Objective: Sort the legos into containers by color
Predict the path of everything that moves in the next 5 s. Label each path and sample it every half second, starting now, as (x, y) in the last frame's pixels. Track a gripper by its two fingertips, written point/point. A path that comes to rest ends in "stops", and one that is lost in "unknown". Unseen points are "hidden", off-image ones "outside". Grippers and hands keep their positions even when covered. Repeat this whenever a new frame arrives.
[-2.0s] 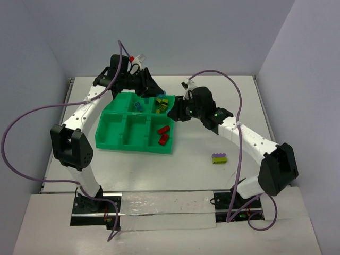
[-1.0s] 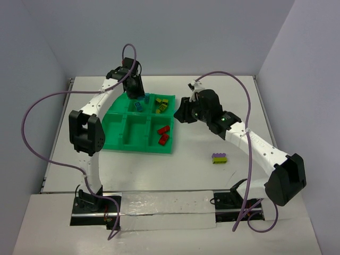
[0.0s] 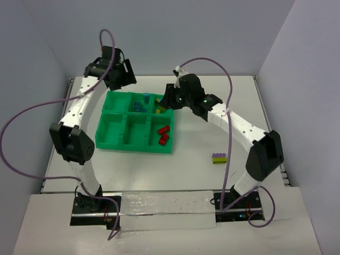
purple lego brick: (219, 156) (219, 156) (219, 156) (219, 156) (219, 156) (219, 156) (216, 154) (210, 144) (198, 118) (183, 113) (179, 110)
long yellow-green lego brick: (219, 160) (219, 160) (219, 160) (219, 160) (219, 160) (219, 160) (219, 158) (213, 147) (202, 121) (187, 117) (183, 115)
robot's left gripper: (121, 87)/(135, 82) (104, 82)/(119, 75) (104, 87)/(119, 80) (107, 88)/(121, 81) (115, 87)/(128, 81) (119, 88)/(132, 82) (119, 88)/(133, 82) (121, 89)/(135, 83) (160, 114)/(171, 111) (171, 116)/(179, 115) (172, 117)/(179, 116)
robot's right gripper: (160, 104)/(166, 103) (146, 97)/(151, 97) (136, 98)/(145, 98) (159, 107)/(168, 108) (217, 142)/(226, 148) (215, 153)/(225, 164) (213, 150)/(222, 160) (210, 142)/(216, 147) (194, 112)/(200, 117) (179, 111)/(186, 115) (176, 108)/(182, 113)

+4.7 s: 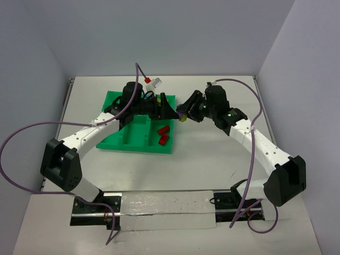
purple lego brick: (180, 111) (179, 109) (178, 107) (177, 106) (175, 105) (171, 103) (167, 102) (165, 101) (143, 89) (131, 126) (130, 132)
long yellow-green lego brick: (184, 115) (182, 114) (181, 113) (181, 112) (178, 111) (175, 108) (171, 106) (168, 106) (169, 105) (173, 97) (167, 94)
robot's left gripper: (171, 117)/(179, 116) (172, 118)/(179, 117) (174, 116)/(181, 114) (176, 115)/(179, 114) (174, 114)/(177, 113) (170, 113)/(170, 111) (168, 110)/(167, 108) (164, 108)/(163, 107) (143, 96)/(144, 94) (128, 134)/(132, 132) (127, 136)/(133, 133)
robot's right gripper: (178, 109)/(184, 114) (175, 108)/(181, 112) (174, 108)/(180, 112) (174, 107)/(180, 112) (174, 104)/(181, 110) (175, 103)/(182, 106) (172, 102)/(174, 102) (170, 102)/(171, 103) (171, 100)/(173, 102) (173, 92)/(178, 94) (167, 90)/(172, 92)

